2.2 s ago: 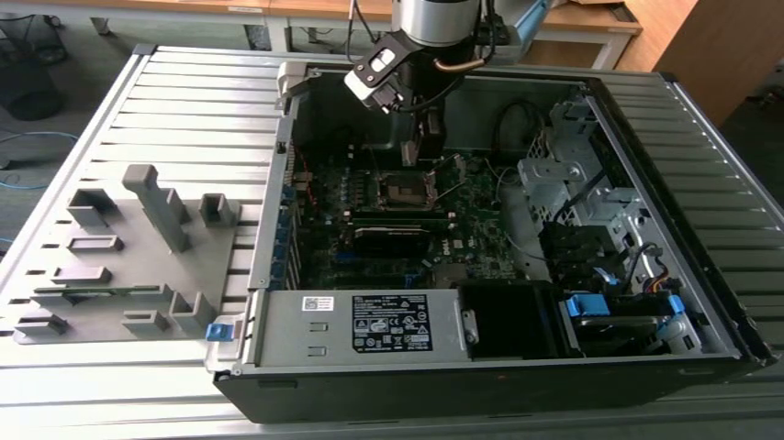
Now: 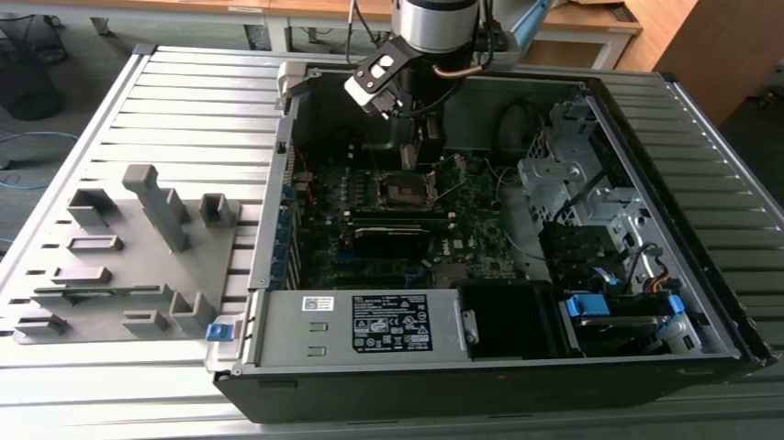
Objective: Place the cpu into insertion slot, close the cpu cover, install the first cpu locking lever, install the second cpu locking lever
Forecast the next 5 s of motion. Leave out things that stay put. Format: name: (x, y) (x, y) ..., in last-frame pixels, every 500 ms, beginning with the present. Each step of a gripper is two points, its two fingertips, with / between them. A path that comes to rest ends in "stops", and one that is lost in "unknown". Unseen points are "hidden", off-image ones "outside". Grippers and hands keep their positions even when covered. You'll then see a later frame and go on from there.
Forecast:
square cpu chip: (420, 155) (420, 157) (419, 158) (419, 159) (418, 161) (416, 163) (414, 164) (412, 166) stops
gripper: (424, 175)/(421, 152) (424, 176)/(421, 153) (424, 176)/(421, 153) (424, 178)/(421, 154) (421, 181)/(419, 158) (419, 184)/(416, 161) (414, 186)/(412, 162) stops

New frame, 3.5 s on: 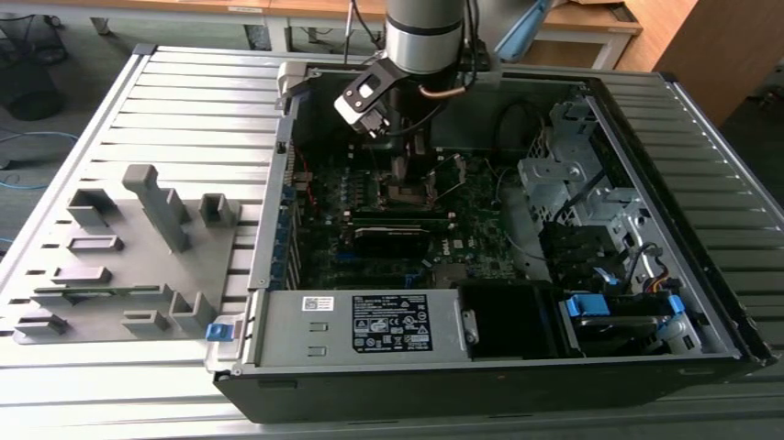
square cpu chip: (412, 166) (411, 167) (411, 169) (410, 170) (410, 174) (409, 178) stops

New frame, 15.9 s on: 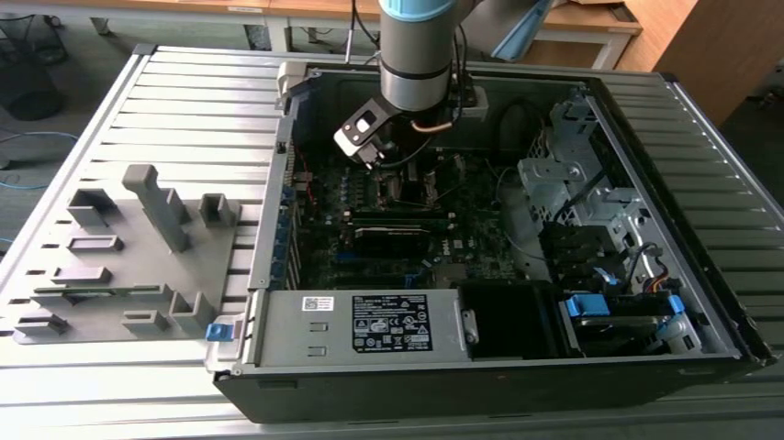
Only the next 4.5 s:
gripper: (409, 206)/(407, 184) (409, 208)/(407, 182) (409, 207)/(407, 181) (410, 204)/(407, 178) (410, 198)/(408, 173) (411, 193)/(409, 167) stops

